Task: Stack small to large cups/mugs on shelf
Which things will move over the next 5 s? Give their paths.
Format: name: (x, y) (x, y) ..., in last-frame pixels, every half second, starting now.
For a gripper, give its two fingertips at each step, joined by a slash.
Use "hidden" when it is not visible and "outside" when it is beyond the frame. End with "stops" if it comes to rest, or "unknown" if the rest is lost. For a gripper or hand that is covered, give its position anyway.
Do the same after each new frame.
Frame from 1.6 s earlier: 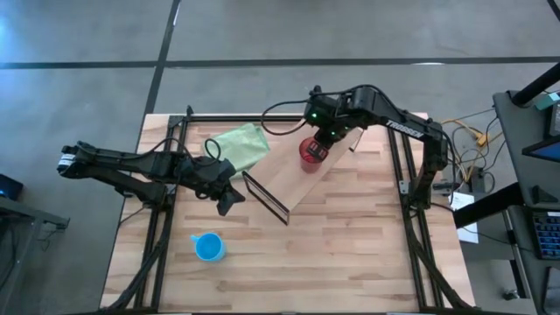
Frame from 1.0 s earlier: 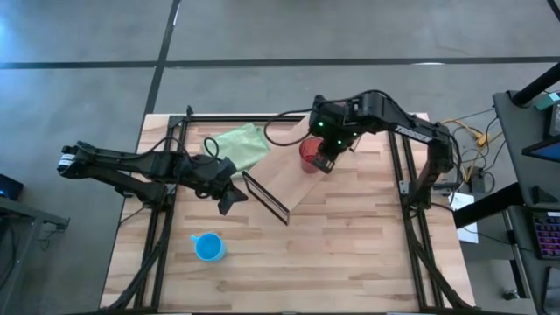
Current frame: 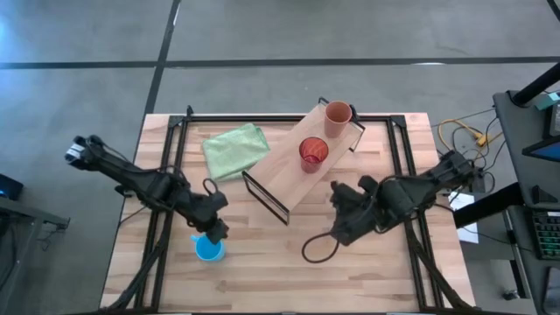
blue mug: (208, 247) (208, 247) (208, 247) (208, 247) (208, 247) (211, 247) (214, 248) (215, 248) (215, 247) (214, 245) (223, 243)
robot's left gripper: (227, 236)/(227, 236) (242, 249)/(242, 249) (237, 267)/(237, 267) (220, 250)/(220, 250) (208, 247)/(208, 247) (215, 249)/(218, 251) (220, 251)/(223, 253) (225, 251)/(229, 253) (226, 248)/(230, 250) stops

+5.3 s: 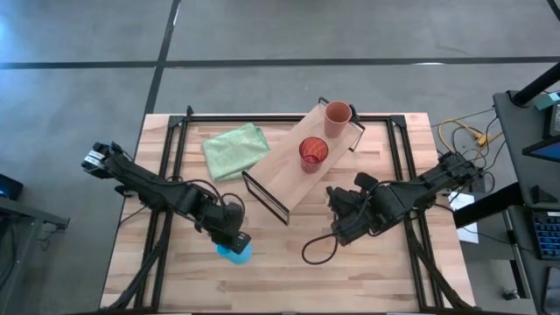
blue mug: (234, 249) (260, 206) (270, 170) (281, 181) (278, 179) (274, 177) (276, 176) (278, 177) (279, 176) stops
robot's left gripper: (236, 249)/(236, 249) (254, 213)/(254, 213) (266, 176)/(266, 176) (278, 186)/(278, 186) (275, 188)/(275, 188) (275, 180)/(275, 180) (268, 181)/(268, 181) (272, 183)/(272, 183) (274, 184)/(274, 184) stops
robot's right gripper: (341, 206)/(342, 203) (339, 202)/(341, 199) (337, 190)/(339, 187) (341, 183)/(343, 181) stops

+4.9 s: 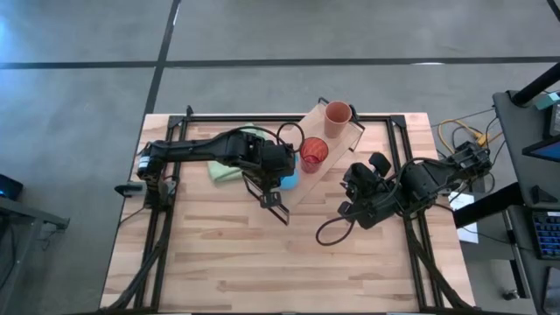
robot's left gripper: (278, 182)/(278, 182) (279, 184)/(279, 184) (278, 183)/(279, 185) (279, 183)/(279, 185) (294, 181)/(295, 183) (302, 158)/(302, 160) (298, 151)/(299, 153) (297, 150)/(298, 152) (297, 148)/(298, 151) (284, 143)/(285, 145) (256, 132)/(257, 134)
robot's right gripper: (341, 183)/(343, 180) (341, 183)/(343, 180) (341, 183)/(343, 180) (342, 183)/(344, 180) (342, 178)/(344, 175) (335, 171)/(337, 169) (323, 169)/(325, 168) (322, 162)/(324, 161) (323, 157)/(325, 155) (340, 159)/(342, 158) (371, 147)/(372, 146)

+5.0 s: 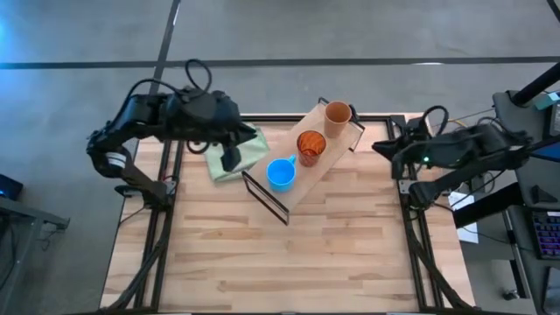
robot's left gripper: (256, 132)/(257, 134) (248, 125)/(249, 127) (248, 133)/(248, 135) (235, 143)/(235, 145) (220, 162)/(219, 163) (216, 170)/(215, 172) (210, 185)/(209, 186) (217, 190)/(216, 192) (222, 193)/(222, 195) (217, 194)/(217, 196) (222, 188)/(221, 189)
robot's right gripper: (371, 147)/(372, 146) (346, 167)/(346, 164) (356, 155)/(355, 152) (339, 154)/(339, 151) (337, 161)/(337, 159) (355, 163)/(354, 160) (359, 170)/(358, 167) (348, 177)/(347, 175) (345, 182)/(345, 181) (353, 184)/(353, 182) (358, 168)/(358, 166)

